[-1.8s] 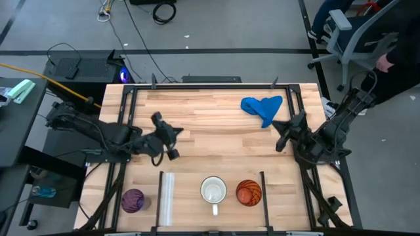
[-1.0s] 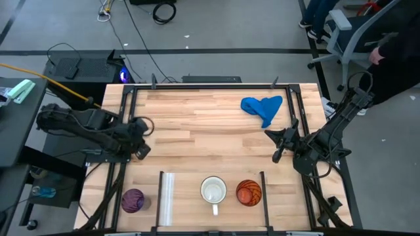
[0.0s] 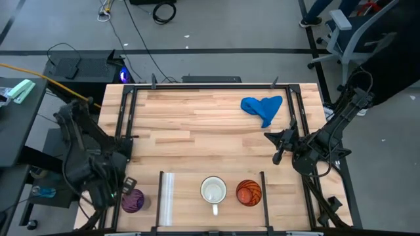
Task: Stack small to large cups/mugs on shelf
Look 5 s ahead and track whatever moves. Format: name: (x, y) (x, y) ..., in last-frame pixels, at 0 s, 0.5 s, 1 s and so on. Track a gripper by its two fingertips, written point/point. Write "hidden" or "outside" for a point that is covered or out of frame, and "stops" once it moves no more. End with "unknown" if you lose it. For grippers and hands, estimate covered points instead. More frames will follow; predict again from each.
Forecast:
purple plastic cup: (136, 201) (136, 201) (136, 201) (136, 201) (136, 201) (136, 201) (136, 201) (136, 201) (135, 200) (135, 192) (136, 185)
robot's left gripper: (123, 180)/(123, 180) (127, 190)/(128, 191) (126, 190)/(128, 191) (124, 191)/(128, 193) (123, 192)/(129, 195) (123, 193)/(128, 195) (124, 195)/(129, 197) (126, 196)/(128, 197) (127, 196)/(127, 197) (124, 187)/(125, 187) (124, 181)/(124, 181)
robot's right gripper: (264, 134)/(264, 133) (266, 130)/(267, 130) (268, 126)/(269, 126) (268, 127)/(268, 127) (268, 128)/(268, 128) stops

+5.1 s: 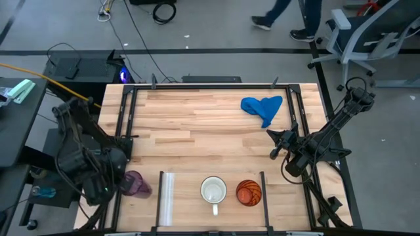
purple plastic cup: (136, 184) (138, 171) (145, 149) (154, 131) (176, 142) (168, 172) (166, 187) (170, 187) (174, 186) stops
robot's left gripper: (124, 179)/(124, 179) (126, 166)/(127, 166) (132, 146)/(133, 146) (141, 127)/(141, 127) (163, 134)/(163, 134) (156, 162)/(156, 162) (157, 175)/(158, 176) (162, 175)/(163, 176) (166, 174)/(166, 174) (168, 177)/(168, 178) (164, 177)/(164, 177)

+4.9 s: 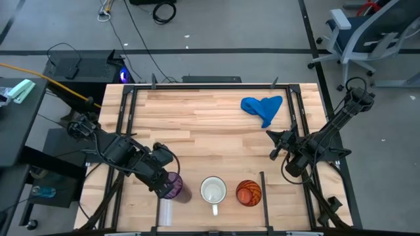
robot's left gripper: (165, 177)/(165, 177) (162, 177)/(162, 177) (163, 177)/(164, 177) (165, 179)/(165, 180) (165, 179)/(166, 181) (166, 180)/(168, 183) (166, 179)/(169, 184) (164, 178)/(167, 184) (155, 157)/(158, 162) (156, 117)/(158, 122) (144, 99)/(146, 101)

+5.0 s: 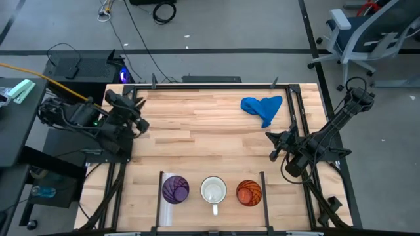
robot's left gripper: (144, 99)/(146, 101) (155, 98)/(156, 100) (161, 87)/(163, 89) (160, 71)/(161, 72) (142, 51)/(143, 52) (132, 49)/(132, 49) (117, 55)/(117, 55) (99, 66)/(100, 67) (90, 76)/(91, 76) (94, 79)/(94, 80) (117, 81)/(118, 81)
robot's right gripper: (266, 133)/(266, 132) (267, 120)/(268, 120) (251, 117)/(251, 117) (250, 77)/(250, 77) (266, 45)/(267, 45) (292, 42)/(292, 41) (309, 56)/(309, 56) (323, 67)/(323, 67) (329, 78)/(330, 77) (324, 82)/(325, 82) (300, 81)/(300, 81)

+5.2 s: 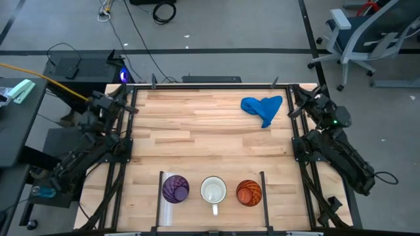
robot's left gripper: (125, 83)/(126, 83) (135, 89)/(136, 89) (138, 92)/(139, 93) stops
robot's right gripper: (293, 83)/(294, 83) (282, 89)/(283, 89) (279, 93)/(279, 92) (277, 96)/(277, 96) stops

